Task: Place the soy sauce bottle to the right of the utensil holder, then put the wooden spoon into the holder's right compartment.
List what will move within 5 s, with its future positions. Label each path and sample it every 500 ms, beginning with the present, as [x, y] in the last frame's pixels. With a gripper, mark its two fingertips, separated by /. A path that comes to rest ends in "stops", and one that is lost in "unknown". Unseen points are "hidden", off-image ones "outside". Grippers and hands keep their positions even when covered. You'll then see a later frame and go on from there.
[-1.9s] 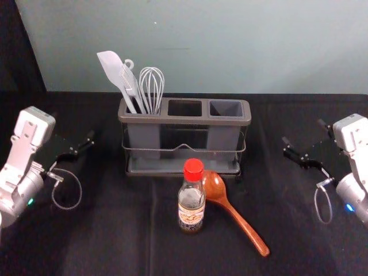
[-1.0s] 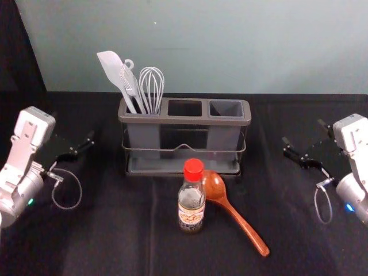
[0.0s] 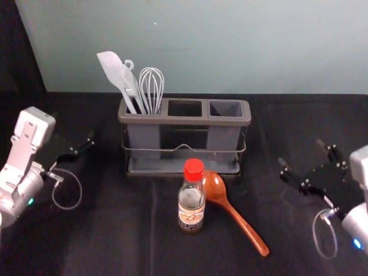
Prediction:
soy sauce bottle with red cap: [191, 198] [191, 198] [191, 198] [191, 198] [191, 198] [202, 193] [229, 180] [256, 167] [272, 151] [270, 134] [263, 131]
robot's right gripper: [283, 162]/[319, 143] [243, 183]/[278, 163] [189, 196]/[223, 170] [176, 188]/[210, 161] [171, 178]/[205, 152] [174, 172]/[195, 155] [183, 162]/[196, 152] [235, 131]/[250, 123] [278, 120]/[292, 115] [273, 100]/[285, 96] [265, 99]/[277, 95]

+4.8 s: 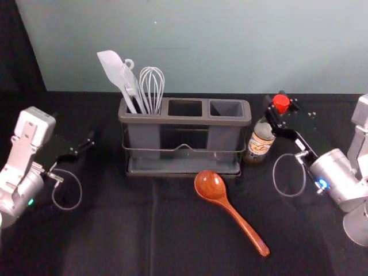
soy sauce bottle with red cap: [265, 131] [260, 130] [255, 129] stops
robot's right gripper: [268, 99]/[280, 95] [263, 100]/[274, 96] [260, 101]/[282, 93] [263, 108]/[296, 93] [230, 161]/[263, 141] [201, 193]/[233, 173] [201, 193]/[233, 173] [202, 204]/[233, 184] [203, 207]/[232, 186] [197, 198]/[226, 180] [196, 197]/[225, 180]

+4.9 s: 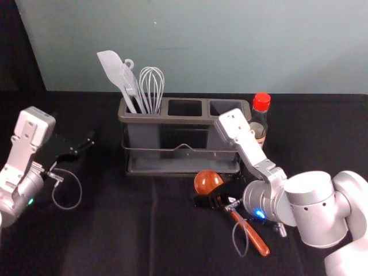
wooden spoon: [229, 208] [227, 209] [226, 209] [226, 210] [226, 210] [239, 202] [254, 192] [265, 181] [272, 170] [274, 160] [262, 118]
robot's right gripper: [196, 197]/[225, 179] [192, 198]/[221, 180] [190, 198]/[219, 180] [190, 197]/[218, 178] [194, 196]/[217, 181] [193, 197]/[218, 180] [209, 187]/[235, 166] [234, 151]/[267, 131] [242, 139]/[277, 120] [242, 138]/[277, 120] [232, 91]/[268, 73]

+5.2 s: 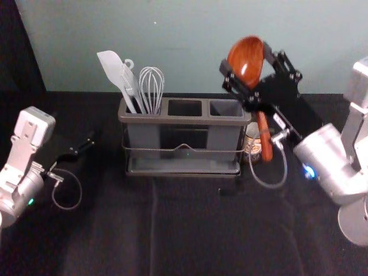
wooden spoon: [254, 93] [249, 64] [242, 41] [230, 50] [220, 68] [221, 87] [220, 95] [217, 110] stops
robot's right gripper: [227, 66]/[262, 49] [223, 21]/[259, 6] [227, 9]/outside [209, 13]/[241, 3] [200, 33]/[231, 23] [201, 56]/[230, 45] [202, 55]/[232, 44] [203, 53]/[239, 42] [206, 39]/[244, 27] [228, 28]/[272, 13] [296, 25]/[342, 14]

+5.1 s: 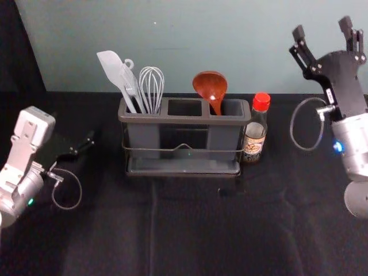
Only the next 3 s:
robot's right gripper: [300, 31]/[347, 21] [299, 88]/[340, 76] [292, 113]/[328, 100] stops

